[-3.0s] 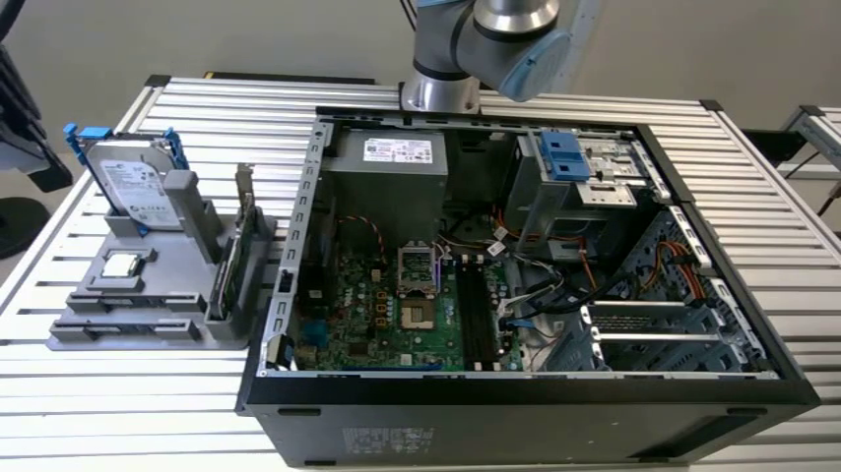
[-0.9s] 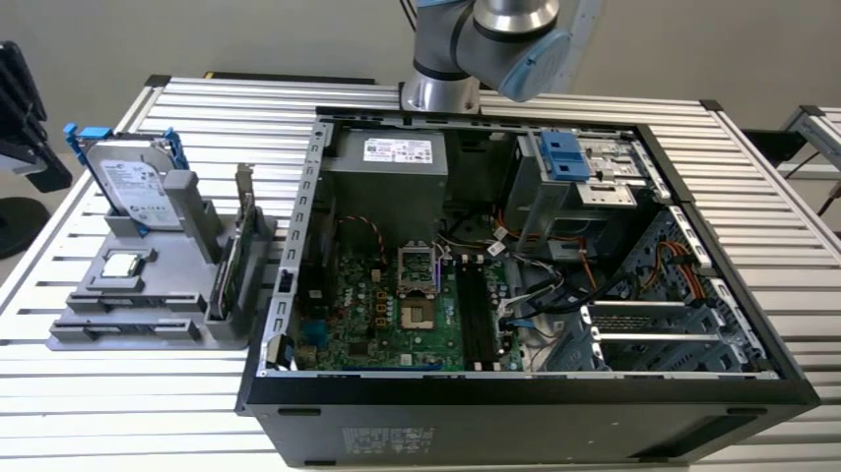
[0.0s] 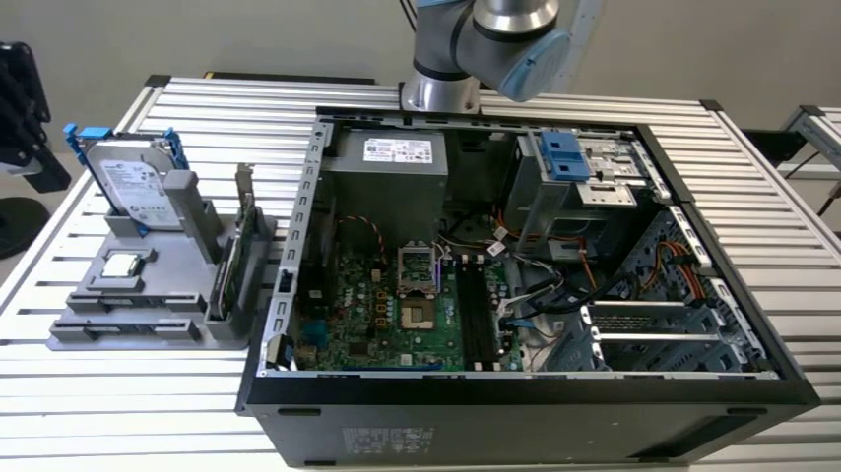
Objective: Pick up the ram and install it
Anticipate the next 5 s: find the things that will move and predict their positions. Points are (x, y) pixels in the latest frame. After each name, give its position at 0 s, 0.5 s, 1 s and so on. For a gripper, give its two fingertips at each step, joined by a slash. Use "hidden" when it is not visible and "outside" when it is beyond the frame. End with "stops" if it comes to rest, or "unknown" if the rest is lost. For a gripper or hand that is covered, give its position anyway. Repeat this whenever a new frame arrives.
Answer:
gripper: (49, 187)/(49, 187) (49, 187)/(49, 187) (49, 187)/(49, 187) (47, 188)/(47, 188) (39, 188)/(39, 188) (33, 188)/(33, 188) (33, 188)/(33, 188) (35, 188)/(35, 188) (35, 188)/(35, 188) (35, 188)/(35, 188) outside/(50, 142)

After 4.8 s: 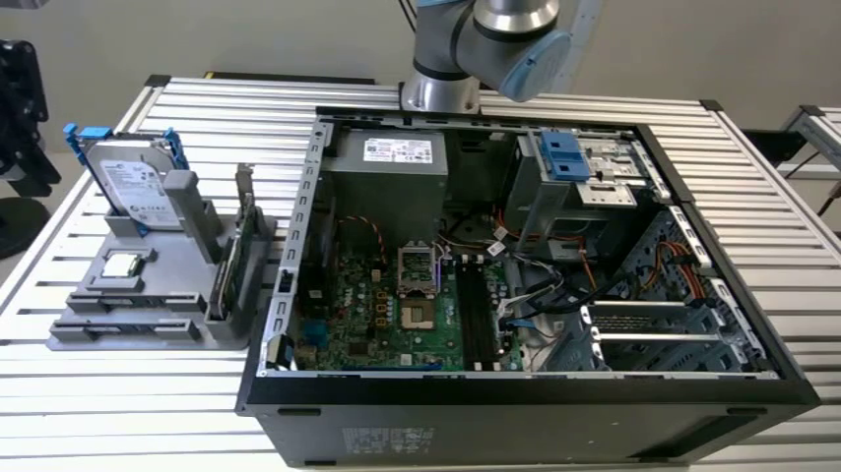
gripper: outside/(50, 142) outside/(50, 142) outside/(50, 143) (0, 220)/(52, 146) (2, 223)/(54, 149) (4, 226)/(55, 152) (6, 229)/(57, 155) (8, 232)/(58, 157) (10, 234)/(60, 160) stops

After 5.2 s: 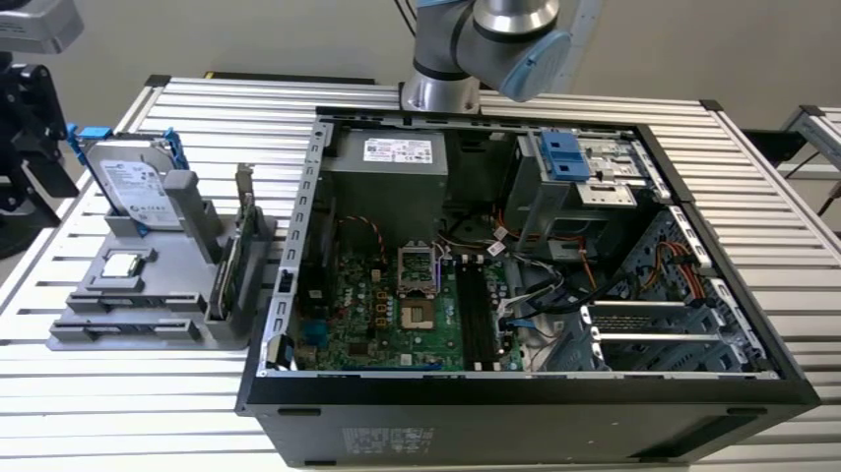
gripper: (15, 240)/(63, 166) (17, 242)/(65, 168) (19, 244)/(66, 170) (21, 246)/(68, 172) (23, 248)/(69, 174) (25, 250)/(71, 176) (27, 252)/(72, 178) (30, 255)/(74, 181) (32, 257)/(76, 184) (35, 260)/(78, 187) (38, 263)/(80, 190)

